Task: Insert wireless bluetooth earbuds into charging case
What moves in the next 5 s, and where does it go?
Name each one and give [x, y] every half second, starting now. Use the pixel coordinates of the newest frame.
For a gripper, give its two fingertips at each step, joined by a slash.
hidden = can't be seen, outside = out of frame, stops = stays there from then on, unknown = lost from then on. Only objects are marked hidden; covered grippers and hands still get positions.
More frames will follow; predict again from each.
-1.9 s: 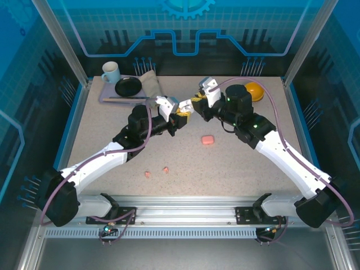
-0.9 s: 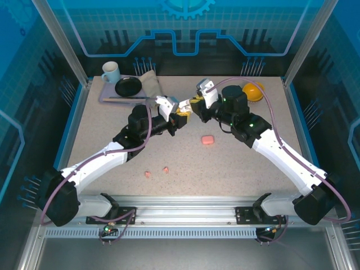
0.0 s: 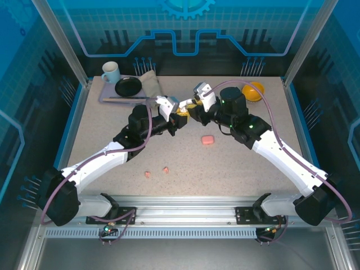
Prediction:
white charging case: [186, 107] [187, 106] [188, 110] [190, 115] [190, 116] [189, 116] [186, 121] [182, 123] stops
robot's left gripper: [186, 108]/[189, 111] [186, 108]/[189, 111] [188, 111]/[190, 114] [189, 116]/[191, 119] [187, 116]/[189, 119] [187, 106]/[190, 107] [188, 124]/[190, 123] [174, 126]/[183, 122] [162, 110]/[176, 105] [141, 111]/[156, 105] [131, 106]/[146, 98]
robot's right gripper: [189, 104]/[194, 99] [191, 102]/[202, 94] [195, 72]/[209, 69] [185, 98]/[195, 97] [193, 113]/[204, 111] [210, 125]/[222, 128] [212, 127]/[224, 131] [211, 132]/[226, 136] [205, 128]/[223, 130] [202, 133]/[218, 134] [201, 137]/[216, 137]

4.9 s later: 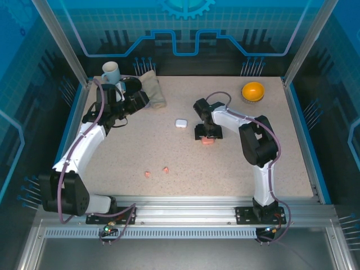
pink charging case: [208, 140] [208, 140] [205, 142] [200, 143] [197, 135] [195, 130] [195, 130] [196, 129] [197, 128] [195, 125] [191, 122]
robot's left gripper: [131, 106]/[146, 98] [133, 108]/[148, 99] [138, 111]/[151, 103] [159, 126]/[172, 121] [175, 132]/[183, 130] [187, 130]/[193, 128] [193, 128]/[198, 127] [196, 128]/[198, 128] [197, 127]/[199, 126] [186, 115]/[187, 115] [186, 118]/[187, 118]
robot's right gripper: [201, 137]/[216, 137] [202, 138]/[215, 139] [202, 139]/[213, 140] [197, 139]/[207, 144] [194, 127]/[201, 136] [194, 122]/[199, 132] [194, 122]/[200, 132] [195, 121]/[200, 131] [198, 114]/[205, 128] [206, 103]/[216, 110] [189, 115]/[197, 115]

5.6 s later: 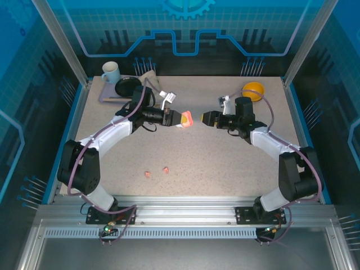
pink charging case: [187, 119] [188, 115] [188, 113] [188, 113] [188, 110] [192, 107] [190, 113] [183, 119] [180, 120] stops
robot's left gripper: [185, 119]/[187, 120] [187, 115]/[188, 115] [187, 113]/[188, 113] [188, 114]/[189, 114] [187, 113]/[190, 114] [179, 108]/[183, 111] [178, 118]/[183, 120] [178, 123]/[181, 123] stops
robot's right gripper: [202, 116]/[209, 118] [199, 115]/[204, 117] [193, 115]/[197, 116] [193, 113]/[194, 114] [193, 113]/[193, 113] [201, 105]/[201, 105] [196, 114]/[196, 114] [187, 115]/[187, 115] stops

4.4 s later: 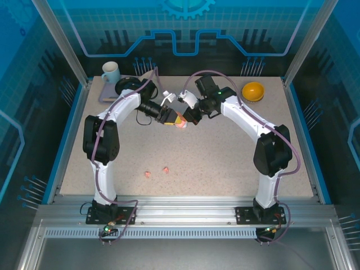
pink charging case: [180, 120] [178, 119] [175, 117] [165, 116] [147, 116] [132, 115] [126, 114] [124, 114] [123, 113] stops
robot's left gripper: [179, 124]/[181, 124] [179, 124]/[180, 124] [179, 125]/[179, 125] [165, 114]/[167, 115] [148, 117]/[152, 119] [131, 116]/[136, 117] [127, 116]/[131, 117] [125, 115]/[129, 115] [123, 114]/[127, 115] stops
robot's right gripper: [185, 116]/[185, 116] [185, 116]/[185, 116] [188, 112]/[193, 108] [200, 112]/[209, 111] [184, 136]/[195, 136] [157, 162]/[169, 159] [149, 165]/[161, 165] [144, 167]/[155, 169] [143, 170]/[153, 171] [143, 171]/[152, 171] [146, 171]/[151, 171]

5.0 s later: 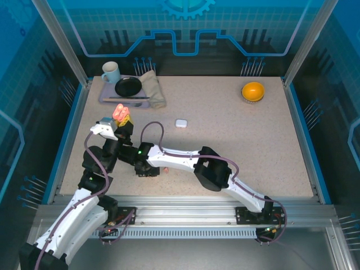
pink charging case: [121, 113] [122, 112] [125, 111] [131, 109] [144, 107] [159, 105] [172, 100] [177, 96] [177, 94] stops
robot's left gripper: [122, 114]/[126, 115] [122, 114]/[126, 115] [124, 111]/[128, 112] [131, 110]/[135, 111] [145, 113]/[148, 115] [159, 109]/[162, 112] [175, 100]/[178, 103] [178, 97]/[182, 100] stops
robot's right gripper: [146, 171]/[151, 171] [148, 169]/[152, 169] [160, 152]/[165, 153] [177, 146]/[181, 146] [191, 124]/[195, 125] [193, 94]/[197, 95] [186, 85]/[190, 85] [182, 84]/[185, 84] [177, 89]/[180, 90] stops

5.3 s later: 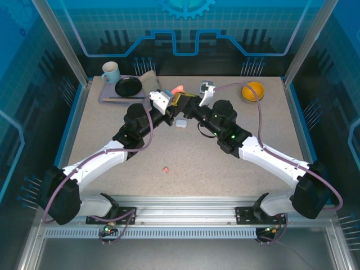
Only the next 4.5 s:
pink charging case: [178, 93] [177, 93] [176, 93] [174, 98] [173, 110] [174, 116] [175, 118] stops
robot's left gripper: [178, 94]/[181, 97] [177, 94]/[181, 97] [175, 92]/[179, 95] [175, 98]/[179, 100] [173, 115]/[177, 117] [175, 117]/[178, 119] [177, 119]/[180, 122] stops
robot's right gripper: [179, 92]/[182, 93] [176, 91]/[183, 92] [174, 88]/[181, 88] [177, 87]/[184, 89] [184, 104]/[192, 106] [181, 116]/[188, 119] [174, 122]/[181, 125] [171, 119]/[178, 122] [173, 117]/[180, 119] [177, 122]/[184, 124]

